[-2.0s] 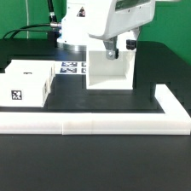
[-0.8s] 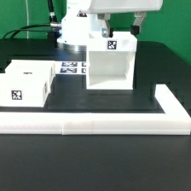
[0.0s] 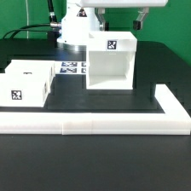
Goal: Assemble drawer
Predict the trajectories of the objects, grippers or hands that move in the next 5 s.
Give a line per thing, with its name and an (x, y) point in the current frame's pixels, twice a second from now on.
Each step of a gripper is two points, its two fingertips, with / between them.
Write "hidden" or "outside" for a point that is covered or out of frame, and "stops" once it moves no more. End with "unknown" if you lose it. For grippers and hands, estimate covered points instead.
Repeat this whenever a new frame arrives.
white drawer housing: (111, 60) (111, 60) (111, 60) (111, 60) (111, 60) (112, 62) (113, 68) (112, 77) (110, 79) (109, 78) (112, 77)
gripper: (108, 30)/(135, 29) (117, 34)/(144, 32) (117, 38)/(144, 37) (120, 42)/(145, 41) (131, 42)/(133, 42) (131, 42)/(133, 42) (134, 47)/(136, 47) (133, 57)/(135, 57) (135, 58)/(137, 58) (141, 59)/(143, 59) (140, 58)/(142, 58)

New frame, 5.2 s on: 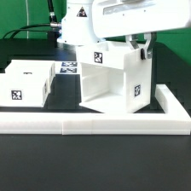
white drawer housing: (115, 77) (125, 76) (133, 79) (140, 81) (145, 83) stops
gripper: (141, 58)/(143, 58) (145, 59)/(146, 59) (147, 60)/(148, 60) (161, 69)/(162, 69) (163, 71)/(164, 71) (161, 69)/(168, 71) (159, 68)/(174, 69) (142, 47)/(169, 44) (127, 46)/(163, 43) (119, 45)/(157, 39) (67, 46)/(101, 43)

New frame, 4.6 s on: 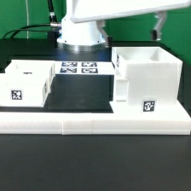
white drawer with knob: (21, 89) (21, 89) (21, 89) (21, 89) (21, 89) (21, 89) (21, 89) (21, 89) (22, 90) (29, 87) (35, 84)
gripper: (112, 45)/(150, 40) (62, 47)/(96, 43) (62, 48)/(96, 44) (43, 66)/(75, 64) (40, 69)/(71, 67) (26, 86)/(56, 84) (30, 92)/(60, 91) (37, 92)/(54, 91) (44, 91)/(46, 91) (45, 91)/(47, 91) (57, 81)/(59, 81)

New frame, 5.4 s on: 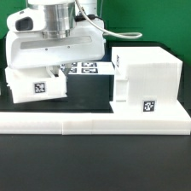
white drawer with knob: (38, 84) (52, 88) (61, 90) (69, 92) (76, 94) (80, 94) (87, 97) (93, 100) (102, 103) (101, 102) (101, 101)
gripper: (58, 82)/(59, 82) (62, 84)/(63, 83) (63, 85)/(64, 84) (63, 85)/(63, 85) (64, 88)/(64, 88) (66, 90)/(66, 89) (77, 93)/(77, 93) (79, 94)/(79, 93) (86, 97)/(86, 97) stops

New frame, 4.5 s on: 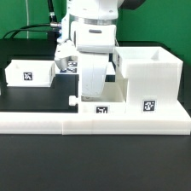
gripper: (86, 97)/(86, 96) (86, 98)/(86, 98) (86, 97)/(86, 96) (89, 97)/(89, 97) (93, 98)/(93, 97) (94, 98)/(95, 97) (93, 100)/(95, 94) (95, 86)/(98, 76) (77, 75)/(81, 65) (61, 84)/(63, 72) (47, 94)/(48, 79)

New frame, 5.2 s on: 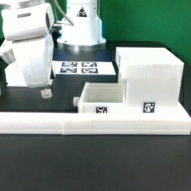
white drawer with knob: (103, 103) (104, 103) (110, 103) (130, 103) (133, 103) (136, 103) (139, 103) (142, 103) stops
gripper: (48, 94)/(49, 80) (70, 102)/(69, 86) (73, 103)/(73, 86) (101, 106)/(99, 89) (102, 108)/(100, 91) (107, 107)/(101, 88) (109, 107)/(103, 88) (115, 107)/(110, 88) (84, 102)/(79, 84) (60, 77)/(60, 65) (57, 78)/(61, 65)

